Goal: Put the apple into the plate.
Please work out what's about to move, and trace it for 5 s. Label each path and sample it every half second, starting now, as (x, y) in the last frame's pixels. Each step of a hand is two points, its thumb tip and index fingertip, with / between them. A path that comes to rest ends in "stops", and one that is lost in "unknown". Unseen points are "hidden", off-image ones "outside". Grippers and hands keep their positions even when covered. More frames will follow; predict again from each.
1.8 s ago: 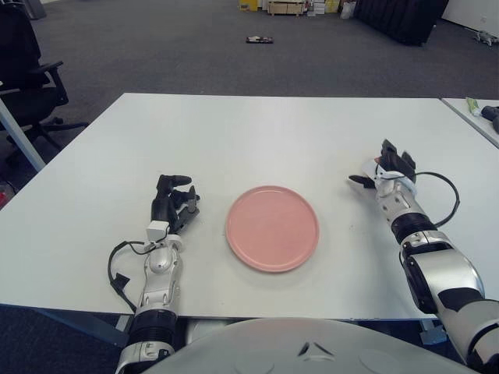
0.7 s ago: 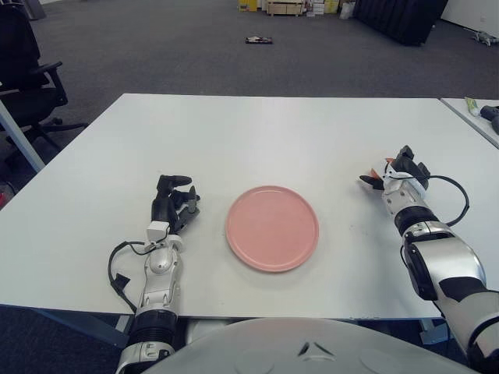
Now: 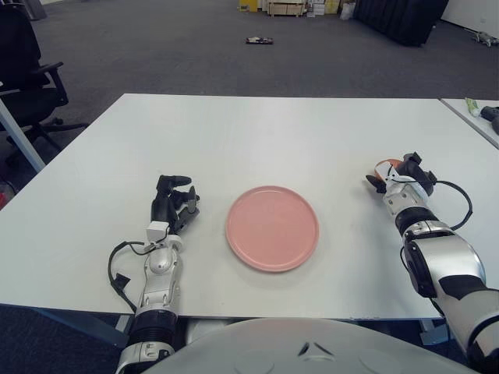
red apple: (389, 172) (389, 174) (387, 174) (380, 174) (359, 173) (343, 174) (327, 177) (314, 180) (313, 180) (317, 177) (321, 174)
right robot hand: (366, 176)/(404, 157) (369, 177)/(400, 161) (368, 177)/(395, 160) (364, 175)/(388, 158) (356, 163)/(374, 148) (346, 157)/(359, 143) (338, 158)/(346, 144) (332, 162)/(339, 147) (326, 168)/(335, 144) (318, 175)/(332, 136) (310, 182)/(330, 129)

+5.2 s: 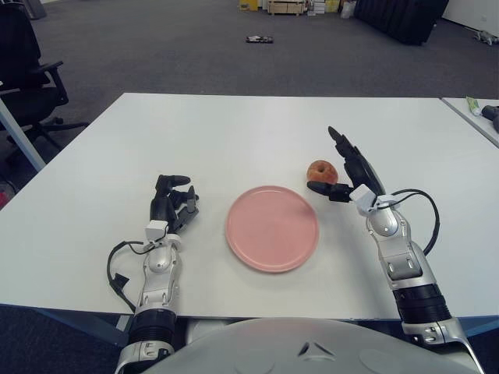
red apple: (322, 174) (322, 174) (323, 174) (324, 168) (327, 164) (328, 164) (328, 163) (328, 163) (327, 163) (317, 167) (307, 172)
right robot hand: (308, 184)/(329, 128) (306, 185)/(327, 134) (312, 189)/(335, 150) (315, 183)/(341, 150) (321, 178)/(340, 153) (323, 177)/(340, 156) (324, 177)/(340, 157) (325, 175)/(341, 157) (324, 173)/(341, 157) (320, 170)/(333, 156) (316, 167)/(326, 155)

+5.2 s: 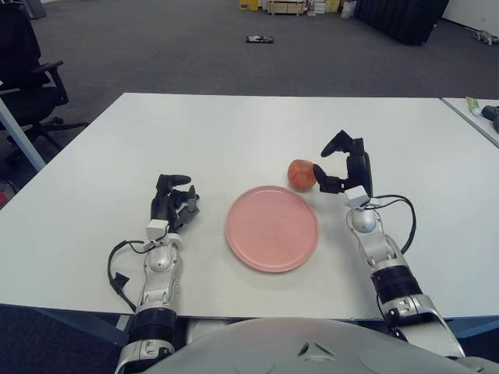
right robot hand: (314, 165)/(322, 155) (311, 171)/(315, 161) (304, 181)/(306, 153) (296, 190)/(300, 139) (291, 190)/(300, 133) (289, 192)/(300, 148) (295, 183)/(306, 153) (301, 177)/(310, 155) stops

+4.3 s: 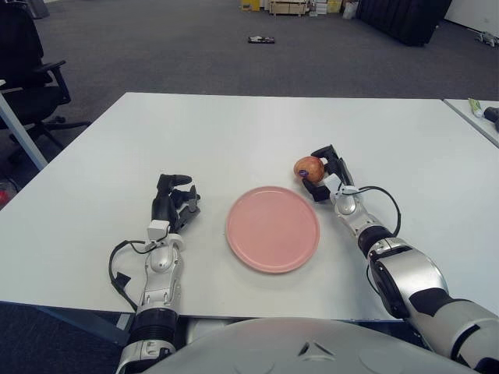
red apple: (309, 170) (309, 170) (309, 169) (304, 167) (300, 165) (296, 166) (291, 177) (289, 192) (287, 207) (286, 218) (286, 225)
right robot hand: (303, 179)/(311, 154) (303, 179)/(311, 154) (303, 178)/(312, 153) (298, 178)/(306, 149) (294, 178)/(300, 145) (291, 184)/(295, 145) (288, 199)/(286, 155) (290, 215)/(280, 170) (291, 231)/(274, 186) (291, 239)/(269, 191) (289, 236)/(266, 182)

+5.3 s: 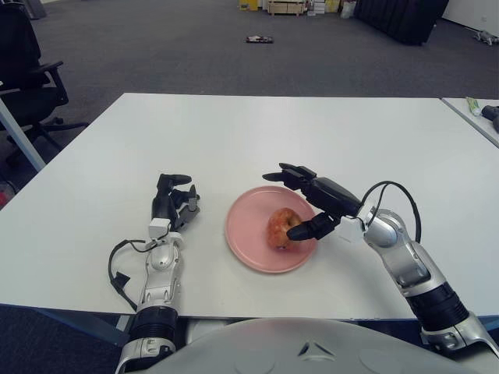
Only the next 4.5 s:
right robot hand: (288, 234)/(264, 176) (294, 219)/(277, 161) (299, 204)/(290, 147) (319, 189)/(310, 150) (340, 187)/(329, 164) (345, 192)/(339, 181) (340, 196)/(340, 191) (335, 196)/(337, 193) (334, 196)/(336, 193) (339, 197)/(342, 194)

